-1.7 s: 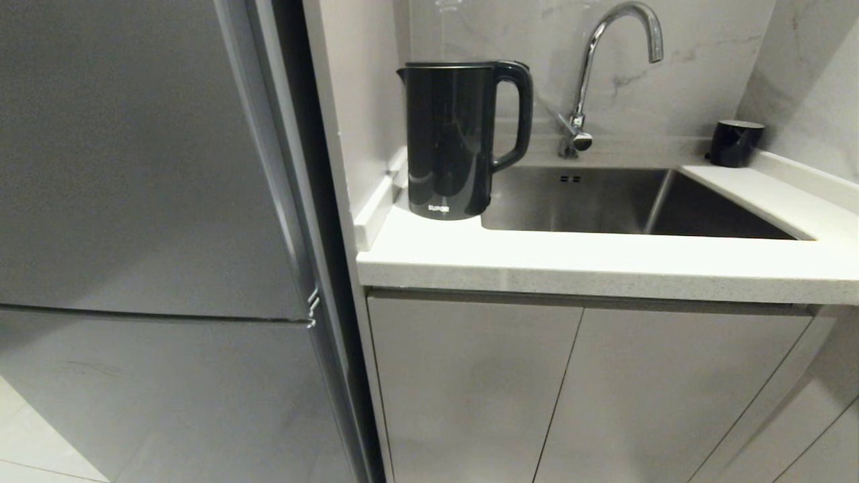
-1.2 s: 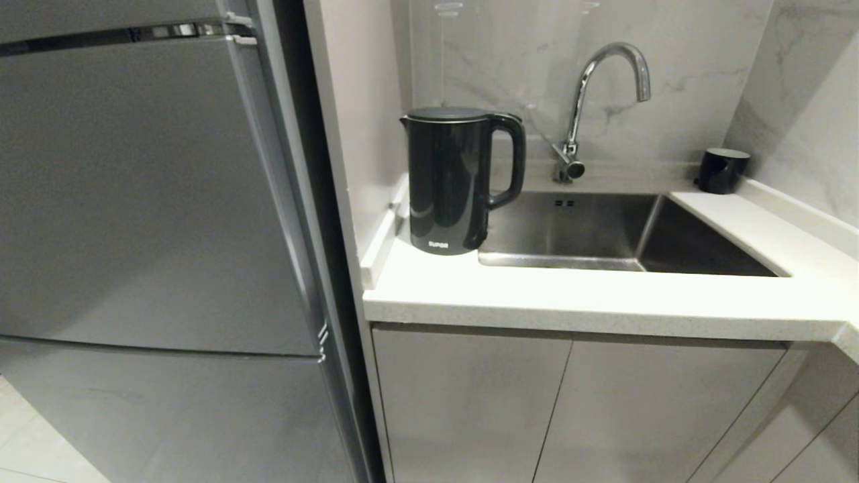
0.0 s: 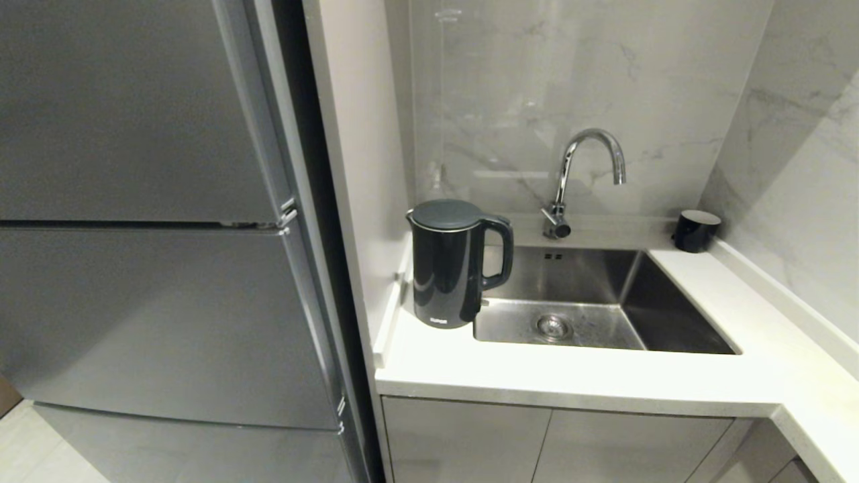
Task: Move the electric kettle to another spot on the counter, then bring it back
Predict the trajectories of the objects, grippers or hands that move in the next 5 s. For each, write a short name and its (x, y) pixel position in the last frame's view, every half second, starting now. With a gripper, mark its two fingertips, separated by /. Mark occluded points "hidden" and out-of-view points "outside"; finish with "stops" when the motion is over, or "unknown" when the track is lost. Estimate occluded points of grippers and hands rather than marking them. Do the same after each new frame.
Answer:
black electric kettle: (454, 262) (453, 277) (452, 288) (452, 294) (429, 297) (384, 299) (313, 315) (217, 341) (185, 350) stops
robot's left gripper: outside outside outside outside outside outside outside outside outside (12, 426)/(15, 426) (178, 395)/(183, 395)

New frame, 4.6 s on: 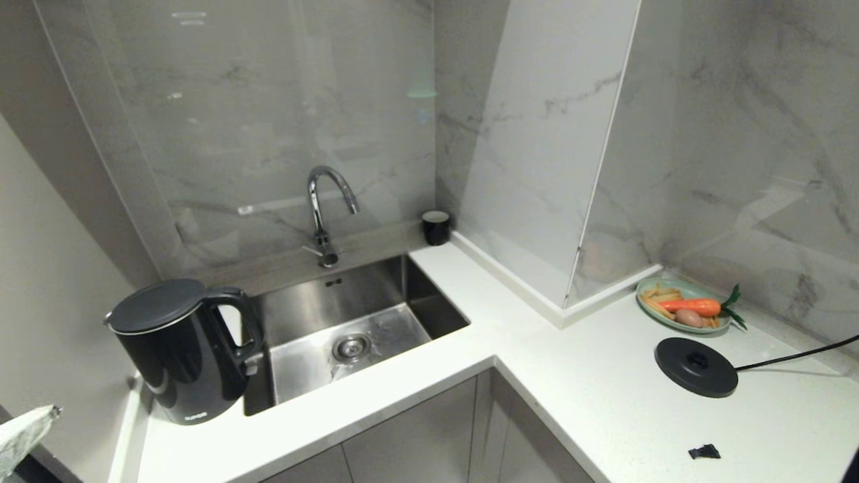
robot's left gripper: (53, 406)/(57, 406) (192, 394)/(206, 393) (235, 365)/(280, 358) (246, 351)/(297, 342) (238, 345)/(293, 336) (237, 338)/(293, 330) (242, 320)/(296, 312) (239, 309)/(292, 301) (237, 305)/(290, 296) (251, 302)/(276, 298) (256, 302)/(268, 300)

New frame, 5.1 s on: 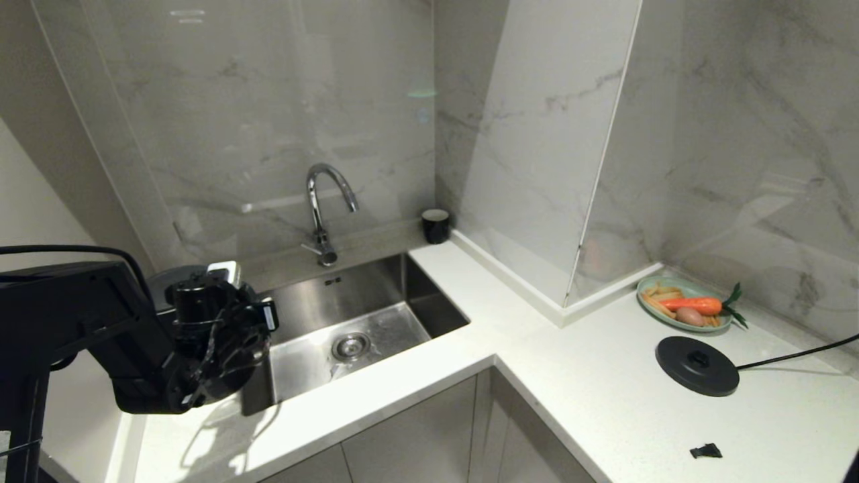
black electric kettle: (197, 337) (193, 333) (187, 319) (184, 311) (178, 309) (189, 306) (198, 307) (207, 308) (215, 310) (240, 303) (265, 296)
robot's left gripper: (255, 300)/(266, 299) (250, 279)/(263, 278) (250, 267)/(264, 265) (253, 254)/(267, 253) (255, 250)/(270, 249) (257, 247)/(271, 245) (268, 249)/(283, 249) (271, 249)/(286, 249) (280, 248)/(295, 247) (321, 228)/(335, 228) (341, 241)/(354, 241)

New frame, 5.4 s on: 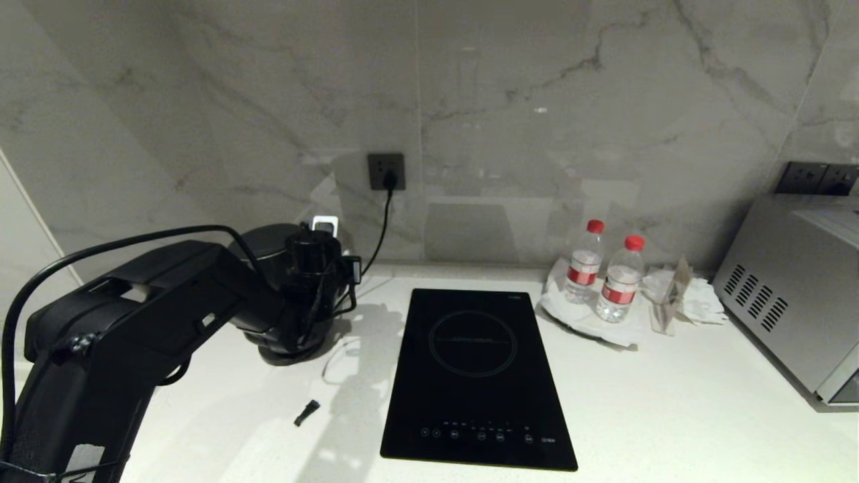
robot's left gripper: (332, 247)/(344, 247) (326, 252)/(338, 252) (319, 256)/(331, 257) (326, 262)/(338, 262) (329, 259)/(341, 260) (331, 260)/(343, 260) (332, 256)/(344, 256) (333, 258)/(344, 258) (326, 257)/(337, 256) (324, 262)/(338, 262) (312, 269)/(349, 268)

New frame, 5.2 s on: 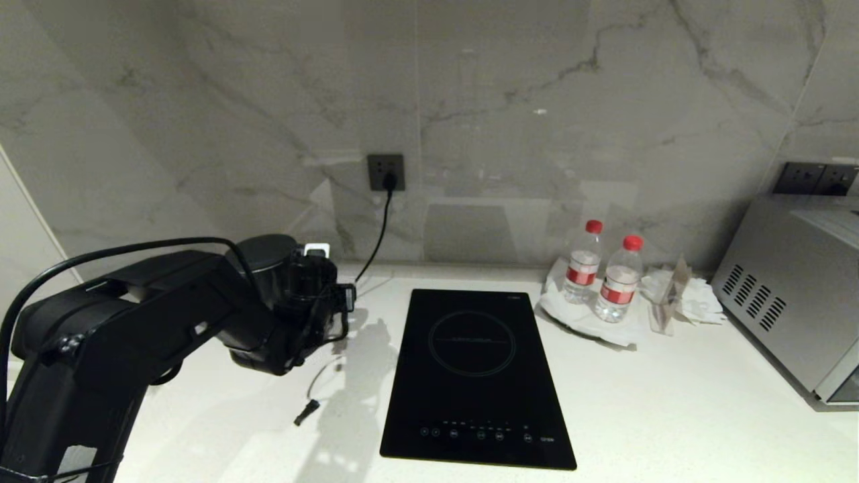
black electric kettle: (278, 297) (278, 297) (278, 297) (278, 297) (278, 297) (278, 296) (277, 294) (263, 281) (248, 266) stops
robot's left gripper: (306, 282)/(347, 280) (293, 292)/(343, 289) (283, 300)/(333, 297) (301, 295)/(303, 295) (300, 319)/(302, 319) (301, 319)/(303, 320) (310, 321)/(312, 321) (312, 320)/(314, 320) (313, 319)/(315, 319) (331, 316)/(355, 319) (336, 302)/(379, 306)

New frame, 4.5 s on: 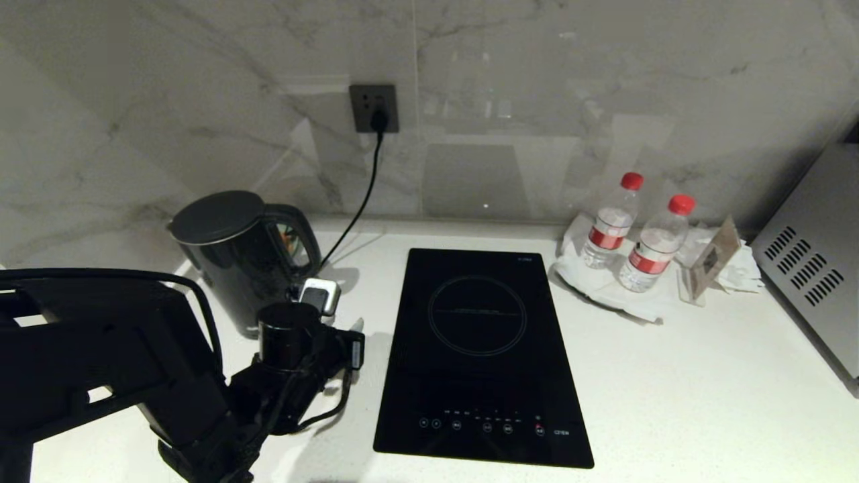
robot's left gripper: (332, 315)/(359, 318) (335, 301)/(378, 305) (322, 288)/(370, 291) (309, 282)/(361, 283) (306, 283)/(358, 283) (308, 287)/(359, 288) (314, 296)/(366, 298) (316, 305)/(371, 308) (300, 280)/(360, 280) (301, 260)/(362, 258) (301, 243)/(360, 241)

